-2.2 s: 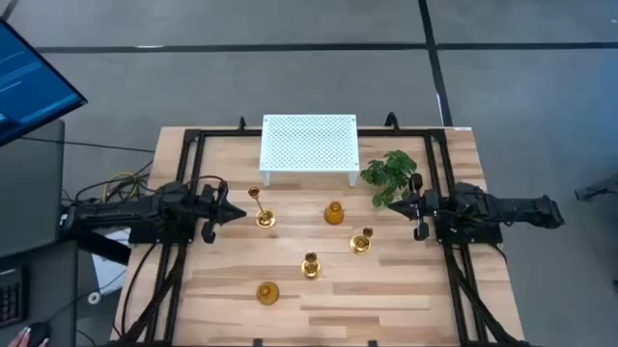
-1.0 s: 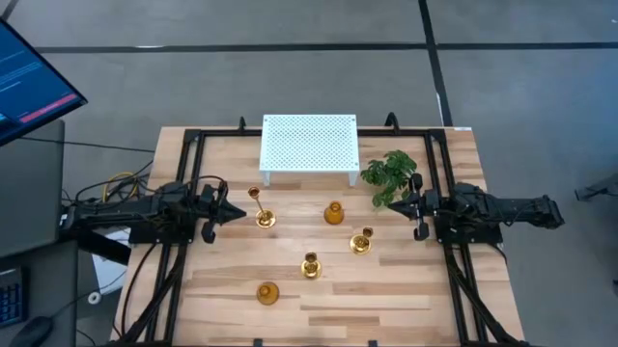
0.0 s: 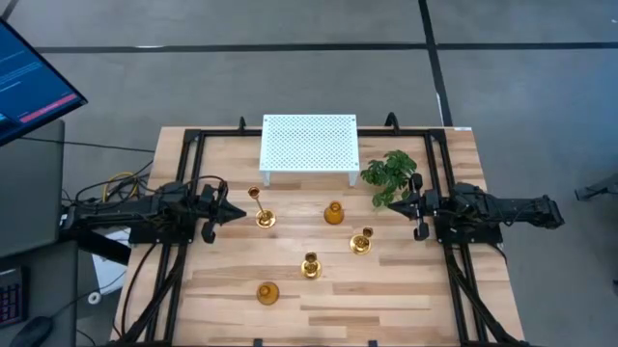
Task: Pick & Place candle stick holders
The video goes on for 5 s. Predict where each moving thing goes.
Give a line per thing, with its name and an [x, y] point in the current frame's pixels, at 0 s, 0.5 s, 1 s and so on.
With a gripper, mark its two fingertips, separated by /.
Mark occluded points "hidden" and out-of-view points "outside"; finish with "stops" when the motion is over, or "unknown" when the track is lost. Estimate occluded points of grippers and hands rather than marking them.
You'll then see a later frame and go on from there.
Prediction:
robot's left gripper: [248, 214]/[248, 214] [248, 214]/[248, 214] [248, 213]/[248, 213] [247, 213]/[247, 213] [247, 213]/[247, 213] [247, 213]/[247, 213] [251, 214]/[251, 215] [256, 213]/[255, 218] [259, 200]/[260, 209] [262, 202]/[263, 211] [265, 205]/[265, 211]

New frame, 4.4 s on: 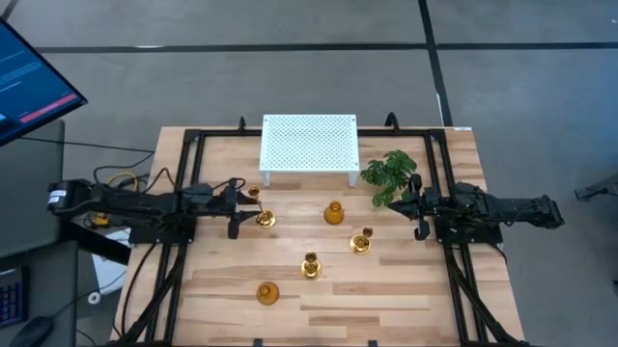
tall gold candlestick holder: [262, 209] [262, 209] [262, 209] [262, 210] [263, 211] [271, 207] [279, 183] [290, 130] [306, 109] [308, 108] [311, 106]
robot's left gripper: [261, 202]/[262, 211] [265, 204]/[265, 211] [265, 206]/[265, 209] [265, 207]/[265, 208] [266, 211]/[266, 212] [276, 211]/[276, 212] [286, 186]/[286, 187] [294, 126]/[295, 127] [308, 109]/[308, 110] [305, 105]/[306, 106] [311, 108]/[312, 109]

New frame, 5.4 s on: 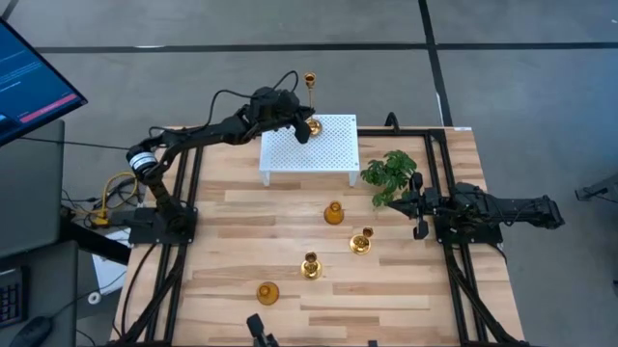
robot's left gripper: [313, 109]/[313, 110] [311, 111]/[312, 112] [309, 107]/[312, 111] [305, 101]/[310, 109] [280, 121]/[283, 128] [279, 188]/[279, 188] [263, 230]/[263, 231] [266, 233]/[266, 233] [269, 234]/[268, 234] [283, 247]/[282, 249] [291, 254]/[287, 259]

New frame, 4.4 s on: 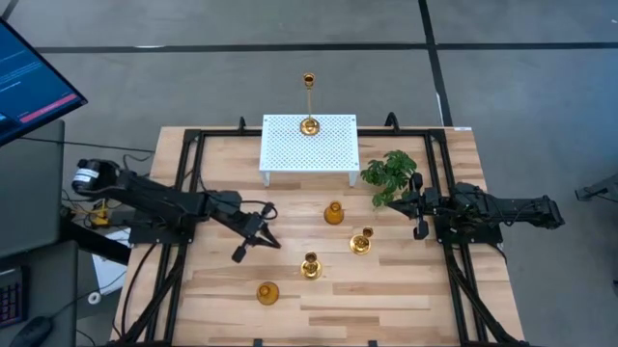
medium gold candlestick holder: [311, 266] [311, 266] [311, 266] [311, 266] [311, 266] [311, 266] [306, 264] [284, 205] [276, 141] [284, 114] [287, 116]
robot's left gripper: [281, 247]/[280, 248] [289, 253]/[286, 257] [307, 248]/[302, 258] [315, 262]/[309, 272] [315, 263]/[311, 271] [314, 264]/[312, 268] [310, 259]/[310, 260] [286, 204]/[286, 205] [270, 129]/[271, 129] [286, 104]/[287, 105] [282, 104]/[282, 104]

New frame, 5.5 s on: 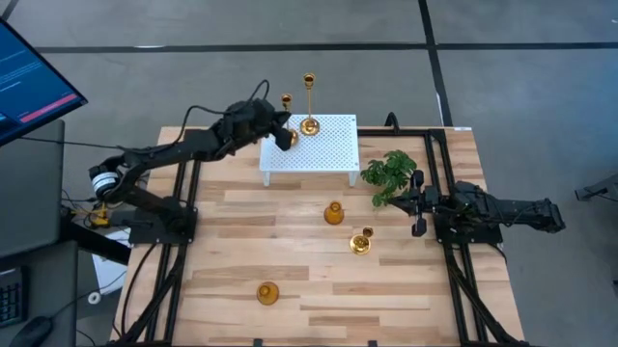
robot's left gripper: [289, 114]/[290, 114] [292, 115]/[293, 116] [295, 119]/[296, 120] [293, 117]/[296, 120] [292, 116]/[297, 122] [289, 116]/[296, 123] [275, 122]/[281, 131] [270, 159]/[271, 160] [272, 203]/[272, 204] [261, 211]/[261, 211] [260, 213]/[260, 213]
robot's right gripper: [387, 200]/[387, 200] [387, 200]/[387, 200] [387, 200]/[387, 200] [387, 200]/[387, 200] [387, 200]/[387, 200] [387, 200]/[387, 200] [387, 200]/[387, 200] [387, 200]/[387, 200] [388, 208]/[388, 208] [388, 216]/[388, 216] [382, 233]/[382, 233]

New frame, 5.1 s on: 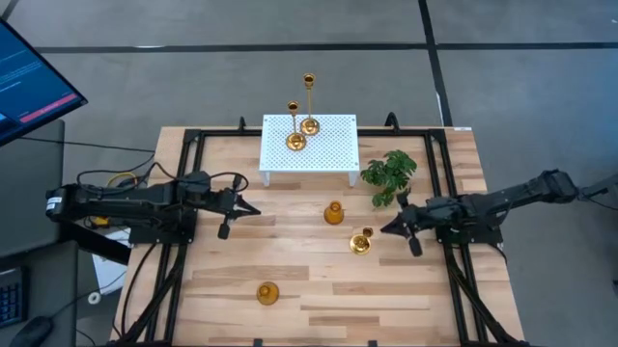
short gold candlestick holder: [362, 241] [362, 241] [362, 241] [362, 241] [362, 241] [361, 239] [355, 230] [345, 208] [327, 168] [321, 147] [322, 140]
robot's right gripper: [380, 230]/[380, 230] [378, 236]/[376, 227] [372, 240]/[370, 230] [367, 241]/[365, 232] [359, 243]/[358, 234] [358, 240]/[358, 238] [355, 232]/[355, 232] [343, 206]/[343, 206] [324, 160]/[324, 160] [314, 133]/[314, 133] [318, 126]/[318, 126]

